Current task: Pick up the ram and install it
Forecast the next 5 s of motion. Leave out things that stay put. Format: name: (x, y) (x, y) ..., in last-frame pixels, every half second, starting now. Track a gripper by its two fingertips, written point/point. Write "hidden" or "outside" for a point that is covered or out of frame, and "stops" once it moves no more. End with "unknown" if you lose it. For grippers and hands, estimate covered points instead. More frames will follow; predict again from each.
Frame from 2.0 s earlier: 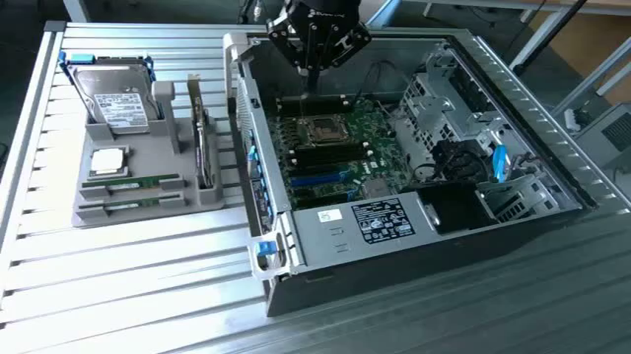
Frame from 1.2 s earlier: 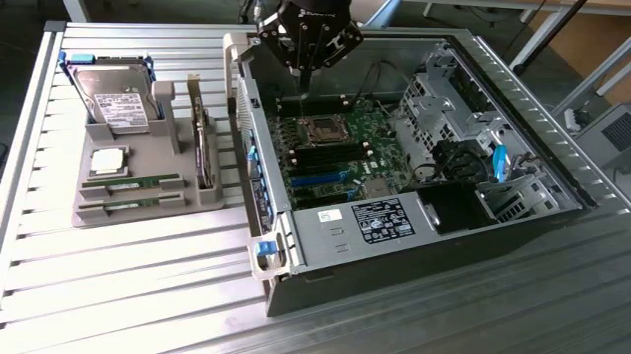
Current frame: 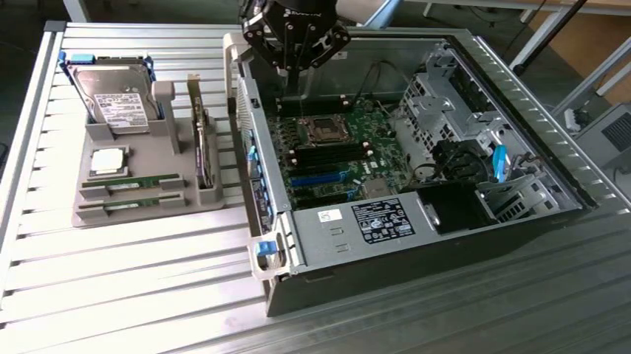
gripper: (293, 90)/(293, 90) (288, 90)/(288, 90) (284, 90)/(284, 90) (277, 91)/(276, 91) (273, 91)/(273, 91) (269, 91)/(269, 91) (266, 91)/(266, 91) (263, 91)/(263, 91) (258, 92)/(258, 92) (248, 92)/(248, 92) (242, 92)/(241, 92)

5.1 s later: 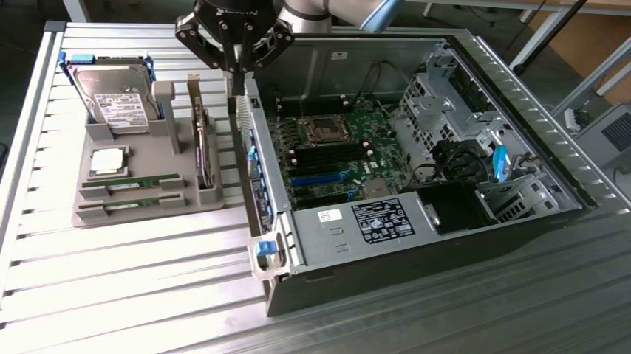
gripper: (241, 92)/(241, 93) (236, 93)/(236, 93) (230, 93)/(230, 93) (225, 93)/(225, 93) (220, 94)/(220, 94) (214, 94)/(214, 94) (208, 94)/(208, 94) (205, 94)/(205, 94) (197, 95)/(197, 95) (191, 95)/(191, 95) (187, 95)/(186, 95)

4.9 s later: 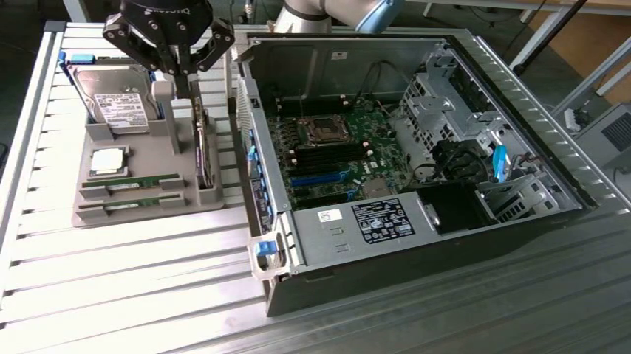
gripper: (187, 95)/(187, 95) (182, 96)/(182, 96) (176, 96)/(176, 96) (170, 96)/(170, 96) (165, 97)/(165, 97) (161, 97)/(161, 97) (158, 97)/(158, 97) (153, 97)/(153, 97) (143, 98)/(142, 98) stops

